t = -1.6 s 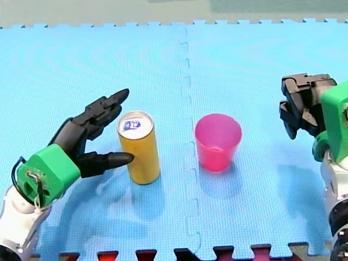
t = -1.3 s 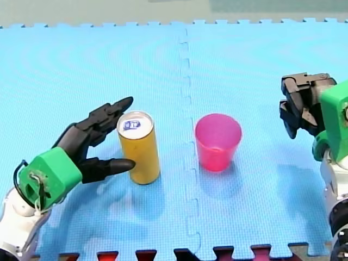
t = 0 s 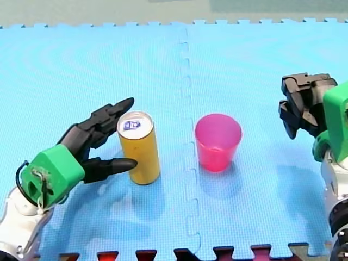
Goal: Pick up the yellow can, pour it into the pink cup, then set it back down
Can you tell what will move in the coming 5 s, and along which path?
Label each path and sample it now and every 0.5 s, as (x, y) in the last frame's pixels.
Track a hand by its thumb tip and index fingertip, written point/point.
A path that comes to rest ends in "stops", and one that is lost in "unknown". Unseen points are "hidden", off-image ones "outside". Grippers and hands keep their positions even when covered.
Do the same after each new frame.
yellow can: (140, 148) (140, 148) (140, 148) (140, 148) (143, 147) (145, 147) (142, 138) (138, 135) (137, 135) (130, 116) (123, 104)
left robot hand: (136, 163)/(134, 99) (141, 162)/(138, 98) (145, 161)/(142, 98) (150, 162)/(147, 98) (156, 161)/(154, 98) (159, 163)/(158, 101) (157, 149)/(151, 99) (153, 146)/(147, 100) (152, 147)/(147, 101) (144, 123)/(138, 81) (138, 106)/(128, 71)

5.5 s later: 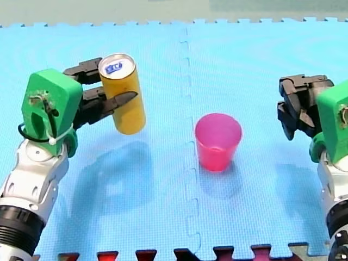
yellow can: (123, 94) (125, 72) (132, 67) (141, 61) (155, 64) (161, 72) (167, 81) (169, 81) (171, 82) stops
left robot hand: (137, 94)/(127, 59) (142, 73)/(132, 36) (150, 69)/(140, 30) (160, 69)/(151, 24) (173, 76)/(164, 28) (181, 81)/(171, 36) (186, 86)/(176, 44) (188, 86)/(178, 45) (190, 87)/(179, 45) (189, 91)/(181, 47) (191, 94)/(182, 49)
right robot hand: (290, 140)/(296, 119) (287, 140)/(293, 119) (283, 139)/(289, 118) (279, 140)/(285, 118) (276, 140)/(283, 119) (276, 139)/(282, 117) (276, 141)/(283, 120) (275, 140)/(281, 118) (274, 138)/(280, 117) (271, 137)/(277, 116) (270, 137)/(276, 116)

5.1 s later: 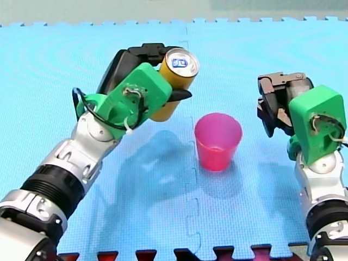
yellow can: (171, 84) (169, 83) (169, 84) (174, 82) (179, 79) (182, 77) (182, 83) (181, 88) (182, 90) (184, 94) (184, 97)
left robot hand: (191, 95)/(183, 49) (190, 100)/(185, 50) (189, 106)/(186, 54) (195, 104)/(192, 51) (201, 101)/(197, 49) (204, 99)/(201, 47) (202, 107)/(202, 54) (199, 113)/(203, 61) (199, 116)/(204, 65) (199, 120)/(206, 70) (199, 123)/(207, 74)
right robot hand: (270, 137)/(276, 116) (270, 136)/(276, 115) (270, 136)/(276, 115) (271, 135)/(277, 115) (271, 135)/(279, 115) (275, 134)/(282, 114) (275, 133)/(282, 113) (275, 132)/(282, 112) (276, 130)/(284, 110) (279, 128)/(287, 108) (281, 126)/(290, 107)

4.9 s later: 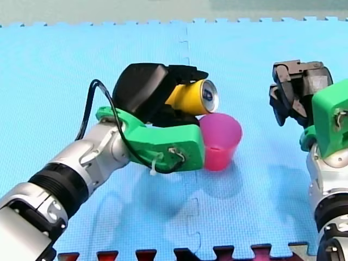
yellow can: (185, 98) (181, 95) (181, 95) (183, 95) (189, 92) (185, 88) (179, 84) (173, 81) (159, 70) (144, 59) (139, 58)
left robot hand: (200, 123)/(208, 74) (194, 121)/(205, 72) (194, 121)/(206, 72) (194, 122)/(208, 74) (200, 119)/(215, 70) (196, 115)/(213, 66) (191, 111)/(208, 61) (186, 108)/(202, 58) (176, 94)/(179, 42) (166, 79)/(156, 25) (161, 77)/(148, 23)

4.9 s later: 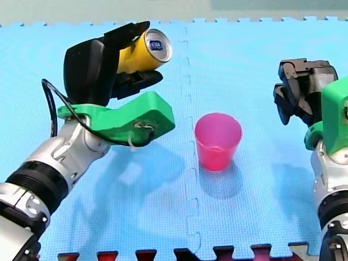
yellow can: (140, 57) (135, 61) (134, 69) (132, 80) (130, 82) (128, 86) (129, 93) (131, 103) (130, 112) (129, 121) (131, 123)
left robot hand: (162, 77)/(150, 22) (159, 77)/(142, 25) (158, 79)/(138, 30) (152, 84)/(131, 39) (147, 83)/(126, 41) (141, 84)/(121, 45) (141, 91)/(121, 52) (144, 102)/(126, 62) (144, 110)/(125, 72) (142, 118)/(124, 81) (140, 119)/(121, 84)
right robot hand: (285, 125)/(295, 106) (286, 126)/(295, 107) (287, 127)/(295, 108) (288, 128)/(296, 109) (289, 129)/(297, 110) (291, 130)/(299, 110) (291, 130)/(299, 111) (292, 130)/(300, 111) (293, 130)/(302, 111) (295, 130)/(303, 111) (297, 130)/(305, 110)

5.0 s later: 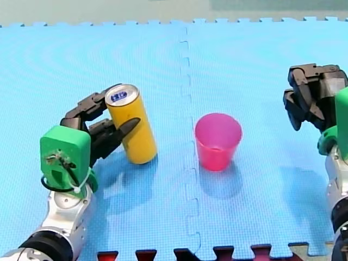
yellow can: (131, 123) (132, 123) (136, 128) (134, 129) (133, 131) (129, 131) (132, 134) (139, 134) (136, 133) (131, 132) (130, 133)
left robot hand: (140, 119)/(121, 84) (141, 120)/(122, 84) (150, 130)/(131, 89) (150, 131)/(130, 90) (145, 131)/(125, 92) (137, 129)/(117, 92) (145, 135)/(125, 95) (157, 144)/(138, 97) (152, 139)/(131, 96) (143, 135)/(122, 95) (140, 134)/(120, 95)
right robot hand: (297, 130)/(306, 110) (299, 130)/(307, 110) (299, 130)/(307, 111) (300, 130)/(308, 110) (303, 129)/(312, 110) stops

